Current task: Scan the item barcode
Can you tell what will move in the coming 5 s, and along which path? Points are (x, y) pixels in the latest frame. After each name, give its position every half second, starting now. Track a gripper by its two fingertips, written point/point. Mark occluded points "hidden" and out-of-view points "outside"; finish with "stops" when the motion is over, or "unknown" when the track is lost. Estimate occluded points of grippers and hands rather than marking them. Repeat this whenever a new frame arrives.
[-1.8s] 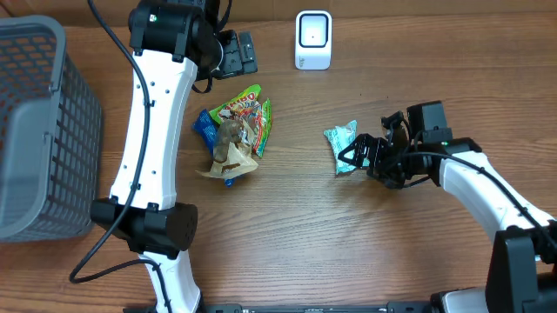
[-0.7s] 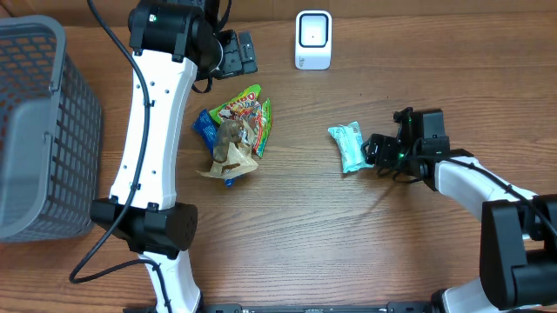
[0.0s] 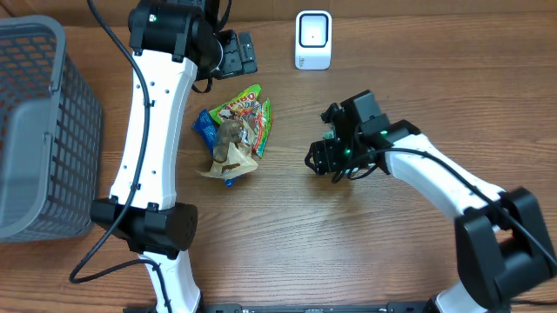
light teal packet: (350, 150) (350, 146) (349, 146) (348, 146) (344, 145) (343, 116) (341, 51) (342, 17) (338, 22) (321, 35) (315, 38)
robot's right gripper: (308, 162)/(333, 156) (327, 175)/(354, 172) (361, 130)/(383, 137) (354, 144)/(374, 150) (357, 143)/(357, 143) (358, 103)/(359, 103) (359, 65)/(360, 65) (357, 26)/(358, 25) (338, 29)/(339, 29) (317, 41)/(317, 41) (323, 32)/(323, 32)

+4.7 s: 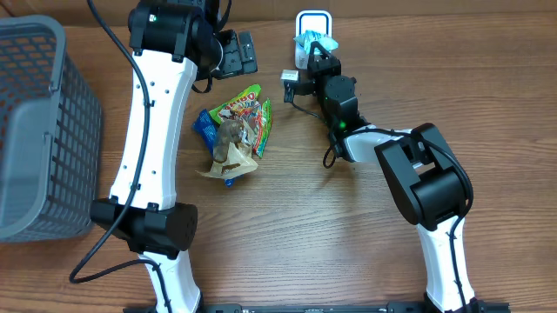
light teal packet: (316, 42) (314, 37) (312, 31) (359, 59) (419, 95) (479, 131) (492, 168) (493, 175) stops
beige and clear snack bag: (231, 150) (231, 150) (231, 150) (231, 150) (231, 150) (231, 150) (231, 150) (231, 150) (231, 150) (232, 152) (267, 158)
robot's left gripper: (199, 74)/(246, 62) (199, 74)/(246, 62) (199, 74)/(246, 62) (199, 74)/(246, 62) (199, 75)/(246, 62) (199, 74)/(246, 62) (199, 74)/(246, 62) (199, 75)/(246, 62) (164, 80)/(210, 59) (81, 99)/(114, 58) (81, 99)/(114, 58)
robot's right gripper: (317, 45)/(317, 44) (331, 32)/(331, 32) (319, 38)/(319, 37) outside (478, 72)/(479, 72) (501, 135)/(502, 135) (477, 131)/(490, 149) (324, 84)/(343, 88) (263, 116)/(281, 118) (228, 152)/(245, 152) (268, 154)/(268, 154)

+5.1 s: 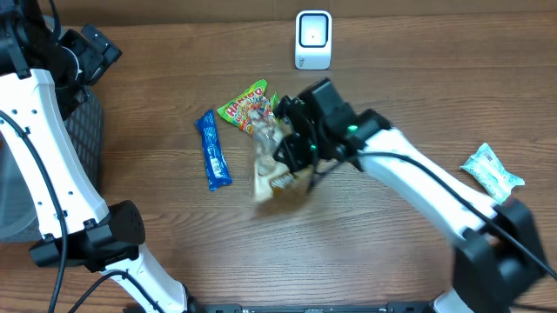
beige and clear snack bag: (275, 159) (301, 172) (333, 158) (315, 161) (296, 174) (291, 179) (290, 191) (291, 199) (295, 196) (298, 190) (310, 142)
robot's right gripper: (278, 159)/(278, 159) (300, 183)/(300, 183) (340, 152)/(340, 152) (359, 128)/(358, 119) (357, 118)/(357, 111) (286, 130)/(319, 120) (269, 151)/(301, 162) (268, 158)/(304, 159) (286, 202)/(300, 183) (305, 181)/(305, 181) (319, 122)/(319, 122)

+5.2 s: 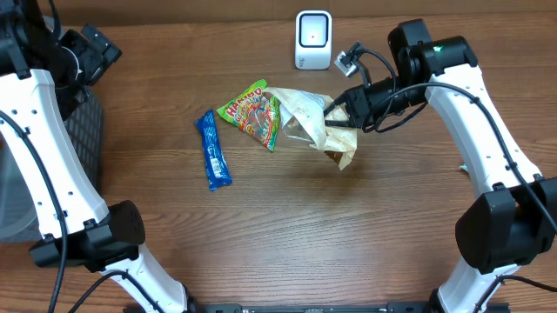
beige and clear snack bag: (315, 123) (314, 70) (314, 49) (312, 50) (311, 54) (356, 72) (430, 101) (436, 139) (437, 146) stops
robot's right gripper: (319, 122)/(319, 122) (334, 67)/(334, 67) (329, 49)/(329, 49) (326, 55)/(326, 55) (323, 59)/(323, 59) (343, 71)/(343, 71) (443, 100)/(443, 100) (455, 125)/(480, 138) (357, 73)/(381, 80) (262, 115)/(285, 117) (274, 129)/(274, 129)

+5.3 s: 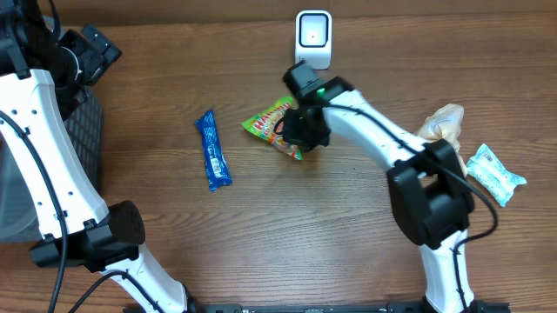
green Haribo candy bag: (278, 127) (297, 153) (300, 158) (303, 152) (267, 155) (204, 151) (204, 151) (201, 153) (200, 154) (223, 141) (279, 109)
blue snack bar: (213, 150) (213, 150) (213, 150) (213, 150) (213, 150) (198, 149) (198, 149) (196, 149) stops
robot's right gripper: (295, 141)/(296, 141) (310, 153)/(328, 147) (281, 175)/(299, 153) (302, 165)/(306, 161) (293, 161)/(293, 161) (296, 136)/(296, 136) (234, 143)/(253, 140) (221, 163)/(234, 163) (220, 162)/(238, 162) (222, 152)/(223, 152) (269, 133)/(269, 133)

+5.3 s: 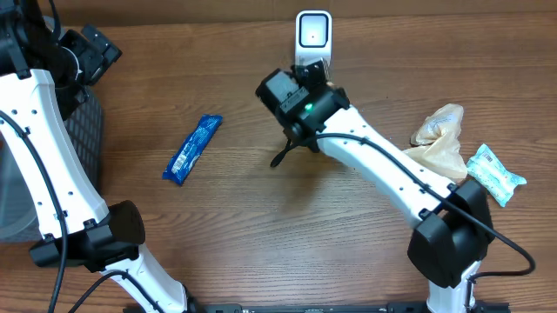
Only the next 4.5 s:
green Haribo candy bag: (313, 90) (319, 124) (312, 124) (319, 123) (301, 143) (301, 143) (298, 150) (305, 142) (309, 142) (295, 167)
robot's right gripper: (337, 106)/(337, 106) (326, 142)/(326, 142) (327, 123)/(327, 123) (338, 123)/(338, 123) (299, 159)/(311, 145) (291, 161)/(312, 137) (294, 161)/(306, 150) (290, 157)/(290, 157) (312, 132)/(314, 133) (306, 146)/(314, 150)

